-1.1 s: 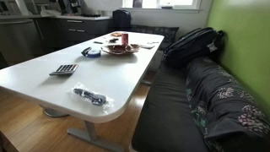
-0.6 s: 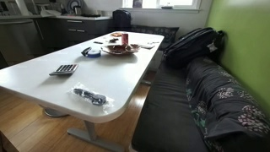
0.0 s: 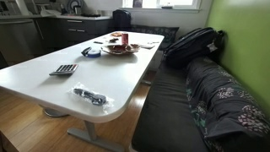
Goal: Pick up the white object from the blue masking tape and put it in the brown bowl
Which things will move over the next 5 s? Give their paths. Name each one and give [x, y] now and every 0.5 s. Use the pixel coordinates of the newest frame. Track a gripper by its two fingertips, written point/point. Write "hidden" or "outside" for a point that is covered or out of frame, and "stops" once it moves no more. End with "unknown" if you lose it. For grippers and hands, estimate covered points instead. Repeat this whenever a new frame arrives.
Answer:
gripper: outside outside [84, 22]/[72, 25] [83, 42]/[71, 43] [89, 47]/[79, 45] [94, 51]/[85, 48] [94, 49]/[85, 43] [95, 52]/[86, 45] [97, 56]/[90, 48] [98, 56]/[93, 51] [98, 51]/[96, 49]

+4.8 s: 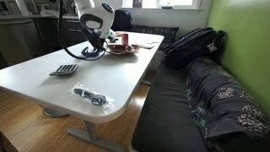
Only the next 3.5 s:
small white object: [93, 51] [92, 47] [90, 43] hidden hidden hidden hidden hidden
gripper: [97, 54]/[95, 51] [97, 46]/[96, 45] [94, 39]/[93, 38] [102, 32]/[101, 31] [116, 37]/[115, 35] [120, 40]/[120, 39] [121, 45]/[121, 44] [125, 50]/[125, 46]

